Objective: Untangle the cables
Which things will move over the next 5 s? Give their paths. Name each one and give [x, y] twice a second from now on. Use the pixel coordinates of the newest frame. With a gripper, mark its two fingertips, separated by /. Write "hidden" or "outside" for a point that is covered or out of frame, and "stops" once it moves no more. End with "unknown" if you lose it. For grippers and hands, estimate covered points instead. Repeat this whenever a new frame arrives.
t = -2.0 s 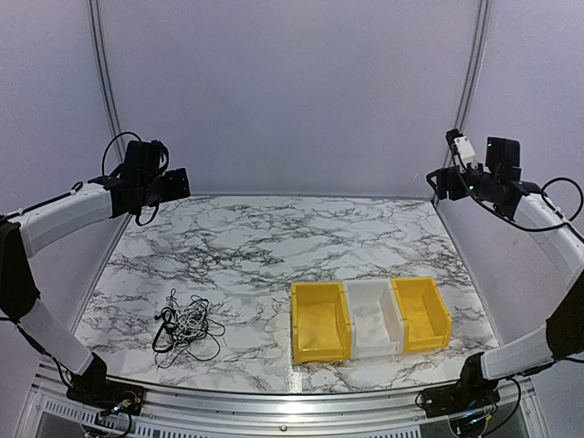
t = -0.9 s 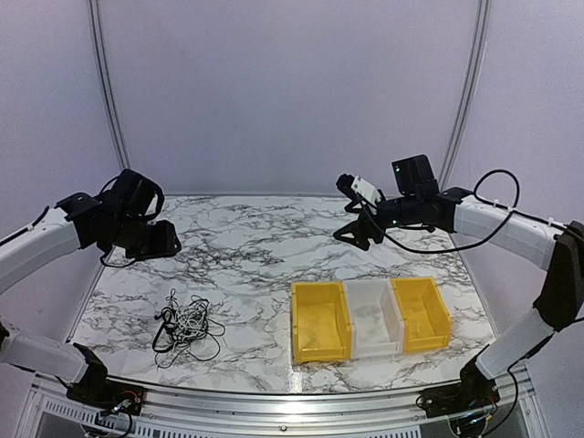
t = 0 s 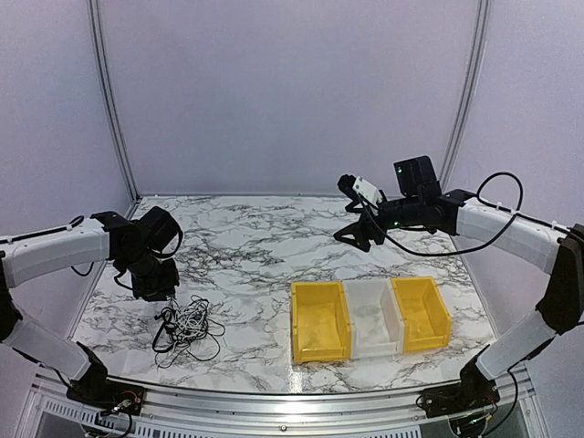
thin black cable: [182, 319] [183, 316] [192, 297] [195, 293] [197, 291] [202, 270] [210, 246] [233, 181] [371, 146] [397, 125] [350, 144]
flat black cable: [168, 328] [168, 328] [169, 328] [170, 327] [170, 327] [180, 319] [196, 307] [207, 300] [208, 301] [204, 297] [221, 270]
thin black cable: [192, 335] [192, 335] [192, 334] [193, 334] [193, 334] [198, 331] [206, 324] [213, 320] [214, 321] [214, 320] [232, 286]
thin white cable: [189, 321] [189, 321] [191, 320] [192, 320] [192, 320] [201, 319] [212, 314] [219, 313] [220, 316] [219, 312] [237, 275]
robot's left gripper: [166, 298]/[173, 295] [184, 270]/[184, 270] [208, 230]/[208, 230] [221, 227]/[221, 227] [225, 225]/[225, 225] [218, 248]/[221, 247] [218, 255]/[218, 255] [216, 290]/[219, 290] [213, 295]/[218, 295] [204, 281]/[220, 279] [176, 187]/[210, 180]
robot's right gripper: [335, 237]/[346, 210] [323, 229]/[330, 204] [263, 222]/[263, 199] [234, 230]/[236, 210] [227, 217]/[228, 211] [226, 200]/[226, 199] [229, 142]/[230, 142] [264, 63]/[264, 62] outside outside [392, 23]/[392, 23]

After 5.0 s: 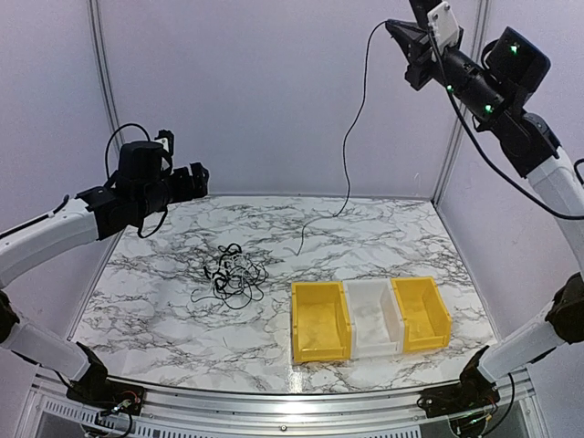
thin black cable: [345, 146] [340, 218] [338, 195] [342, 191] [332, 222] [323, 244] [321, 270] [313, 303] [319, 310] [326, 318] [323, 319]
robot's left gripper: [173, 182]/[208, 175] [167, 193]/[202, 185] [173, 202]/[208, 198] [178, 203]/[213, 199] [179, 204]/[213, 200] [178, 215]/[211, 211] [178, 226]/[211, 222] [174, 231]/[206, 227] [173, 233]/[205, 229] [174, 235]/[206, 231] [175, 240]/[207, 235]
robot's right gripper: [388, 25]/[388, 24] [357, 45]/[357, 45] [364, 33]/[364, 32] [372, 15]/[372, 15] [342, 63]/[342, 63] [345, 144]/[345, 144] [345, 173]/[345, 172] [328, 250]/[328, 250] [350, 265]/[350, 265] [377, 274]/[377, 274] [342, 272]/[341, 272]

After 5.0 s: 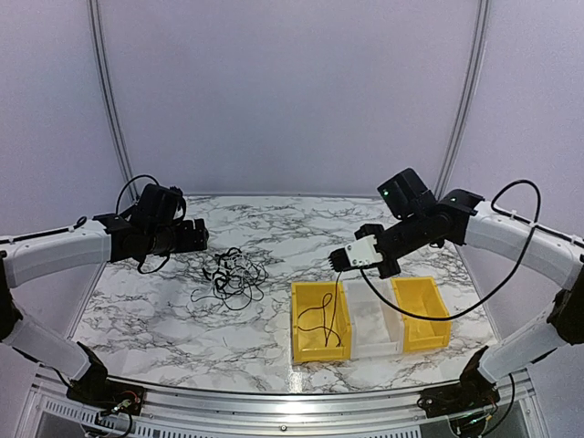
flat black cable: [222, 270] [222, 270] [222, 270] [222, 270] [222, 270] [219, 265] [201, 221] [218, 206] [213, 211] [222, 218] [221, 211]
thin white cable: [239, 272] [239, 272] [239, 272] [239, 272] [239, 272] [237, 270] [231, 260] [233, 270] [239, 275] stops
robot's left gripper: [175, 239]/[207, 235] [173, 240]/[205, 235] [174, 243]/[205, 238] [191, 256]/[214, 253] [190, 280]/[205, 273] [208, 265]/[208, 265] [204, 200]/[204, 200] [204, 170]/[204, 170] [196, 164]/[196, 164] [189, 173]/[197, 167] [191, 216]/[205, 212]
robot's right gripper: [345, 269]/[345, 269] [323, 305]/[323, 305] [324, 311]/[321, 302] [347, 287]/[342, 271] [345, 273]/[342, 255] [343, 274]/[341, 258] [314, 230]/[314, 214] [250, 180]/[255, 163] [220, 205]/[228, 190] [212, 200]/[212, 200] [214, 177]/[215, 177]

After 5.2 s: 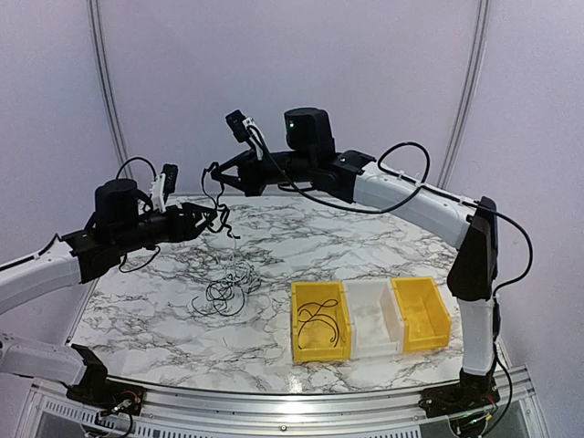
flat black cable: [218, 203] [226, 191] [227, 159] [255, 160] [248, 169] [240, 172] [240, 174] [237, 171] [234, 169] [228, 165] [232, 157]
thin white cable: [237, 274] [245, 284] stops
robot's left gripper: [201, 216]/[216, 213] [225, 229]/[233, 227] [214, 268]/[225, 263] [176, 246]/[191, 229] [195, 190]/[223, 185] [200, 177]/[230, 183] [210, 183]/[238, 191] [202, 182]/[231, 190] [198, 185]/[226, 195] [204, 188]/[233, 197] [215, 178]/[244, 177]
robot's right gripper: [214, 175]/[215, 175] [214, 165]/[215, 165] [227, 90]/[227, 90] [246, 134]/[247, 134] [241, 136]/[241, 136] [231, 132]/[232, 131] [221, 137]/[221, 136] [222, 131]/[222, 131] [222, 125]/[222, 124] stops

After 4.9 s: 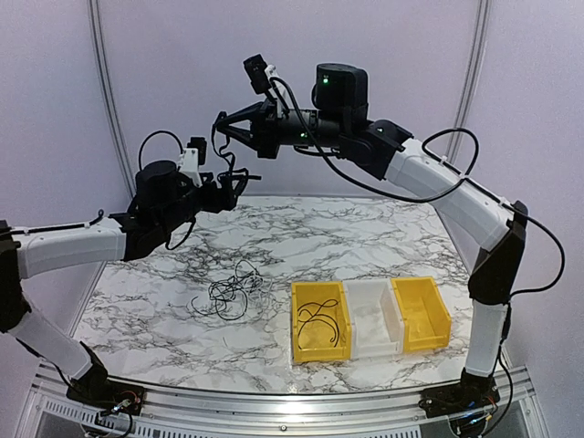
flat black cable: [229, 162] [239, 140] [255, 139] [287, 134] [366, 152] [360, 180] [345, 196] [341, 200] [339, 215] [331, 240] [324, 266]
robot's left gripper: [212, 176]/[242, 178] [199, 209]/[225, 198] [195, 208]/[222, 196] [193, 192]/[224, 193] [159, 164]/[187, 165] [171, 179]/[198, 177] [169, 179]/[197, 172] [171, 184]/[199, 175] [173, 187]/[202, 178] [172, 193]/[200, 185] [166, 203]/[195, 196]
robot's right gripper: [219, 126]/[219, 126] [240, 72]/[240, 72] [275, 72]/[276, 72] [336, 70]/[336, 70] [358, 121]/[358, 121] [363, 123]/[363, 123] [337, 140]/[337, 139] [340, 138]/[341, 138] [340, 138]/[340, 138] [335, 214]/[335, 213] [325, 213]/[325, 212]

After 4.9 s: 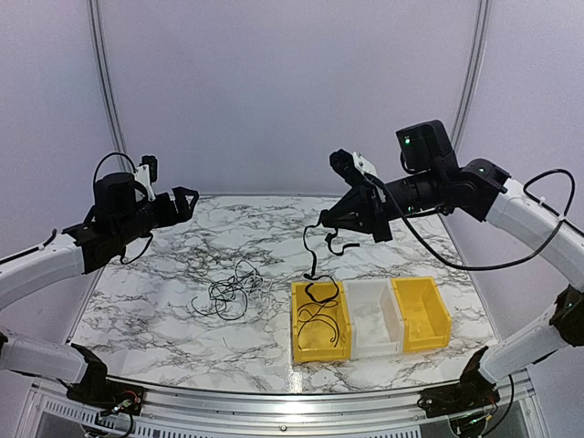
flat black cable: [323, 260] [326, 284] [320, 298] [318, 299] [317, 303] [315, 307] [316, 308] [319, 320] stops
robot's left gripper: [168, 201]/[197, 194] [165, 212]/[194, 206] [158, 214]/[187, 208] [145, 227]/[172, 218] [143, 229]/[169, 218] [146, 235]/[173, 225] [154, 240]/[180, 230] [162, 248]/[186, 240] [184, 272]/[201, 268] [199, 291]/[213, 287] [210, 290]/[216, 289]
robot's right gripper: [323, 222]/[323, 221] [333, 244]/[333, 244] [322, 278]/[322, 278] [315, 281]/[315, 280] [330, 296]/[330, 296] [331, 322]/[331, 322] [322, 310]/[325, 301] [307, 285]/[312, 267] [307, 294]/[311, 277] [313, 279]/[317, 259] [316, 282]/[319, 261]

